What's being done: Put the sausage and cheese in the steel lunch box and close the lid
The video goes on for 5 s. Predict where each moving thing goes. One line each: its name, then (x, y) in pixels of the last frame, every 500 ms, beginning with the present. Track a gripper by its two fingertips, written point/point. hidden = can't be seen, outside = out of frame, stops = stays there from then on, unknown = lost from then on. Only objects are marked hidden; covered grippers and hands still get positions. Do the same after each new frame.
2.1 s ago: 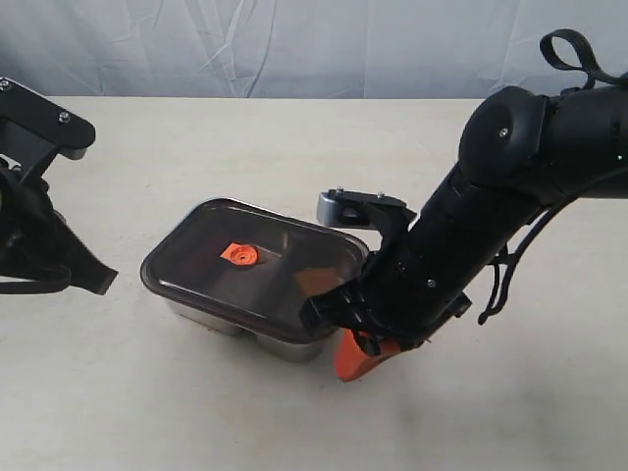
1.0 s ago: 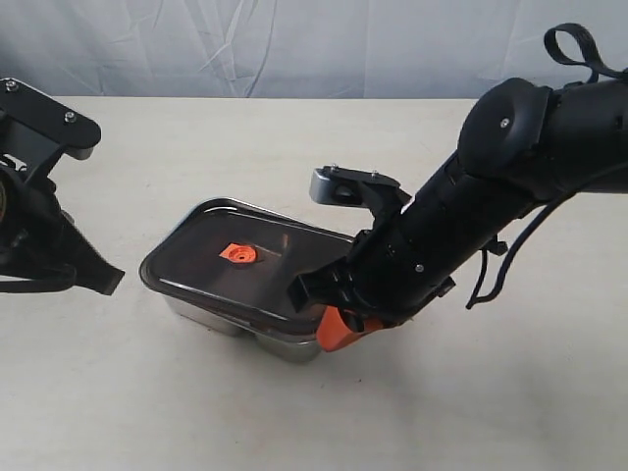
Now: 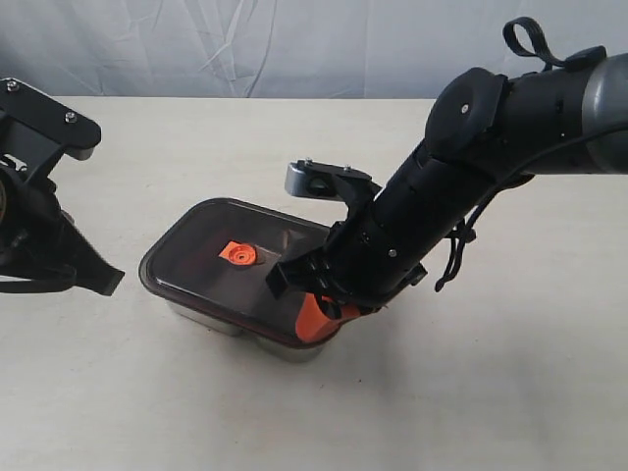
robot's left gripper: (65, 245)/(65, 246) (172, 326)/(173, 326) (213, 318)/(214, 318) (218, 313)/(219, 313) (222, 297)/(222, 297) (197, 242)/(198, 242) (118, 233)/(119, 233) (116, 237)/(117, 237) (116, 237)/(117, 237) (147, 279)/(147, 279) (169, 321)/(170, 321)
robot's right gripper: (302, 335)/(303, 335) (301, 325)/(301, 325) (301, 324)/(301, 324) (301, 312)/(302, 312) (333, 304)/(334, 304) (297, 374)/(298, 374) (292, 356)/(292, 356) (289, 347)/(290, 347) (298, 326)/(298, 326) (295, 321)/(296, 321) (294, 319)/(295, 319)

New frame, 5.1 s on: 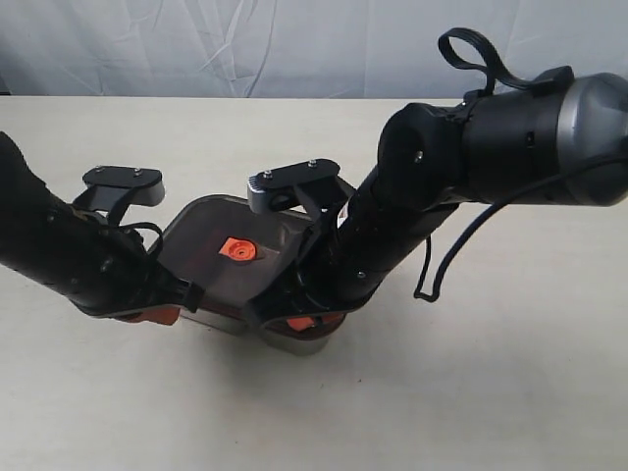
robot's left gripper: (177, 314)/(177, 314) (181, 303)/(181, 303) (181, 300)/(182, 300) (181, 299)/(182, 299) (175, 271)/(175, 271) (161, 245)/(161, 245) (166, 255)/(166, 255) (168, 252)/(169, 252) (174, 256)/(174, 256) stops
robot's right gripper: (294, 319)/(295, 319) (296, 312)/(296, 312) (353, 318)/(353, 318) (339, 328)/(339, 328) (337, 326)/(338, 325) (364, 307)/(365, 307) (336, 215)/(336, 215) (346, 227)/(346, 227) (342, 239)/(343, 239) (337, 243)/(338, 243) (287, 284)/(287, 284)

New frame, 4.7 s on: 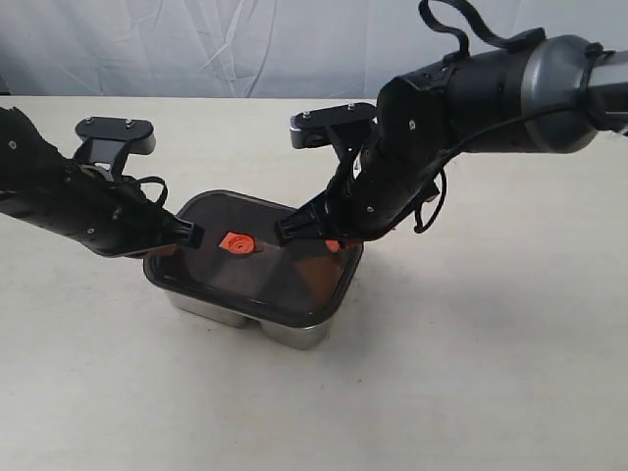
robot's left gripper: (176, 251)/(176, 251) (175, 255)/(175, 255) (158, 194)/(159, 194) outside outside outside outside outside outside outside outside
robot's right gripper: (333, 244)/(333, 243) (294, 300)/(295, 300) (296, 280)/(296, 279) (397, 195)/(397, 195) (470, 251)/(470, 251) outside outside outside stops

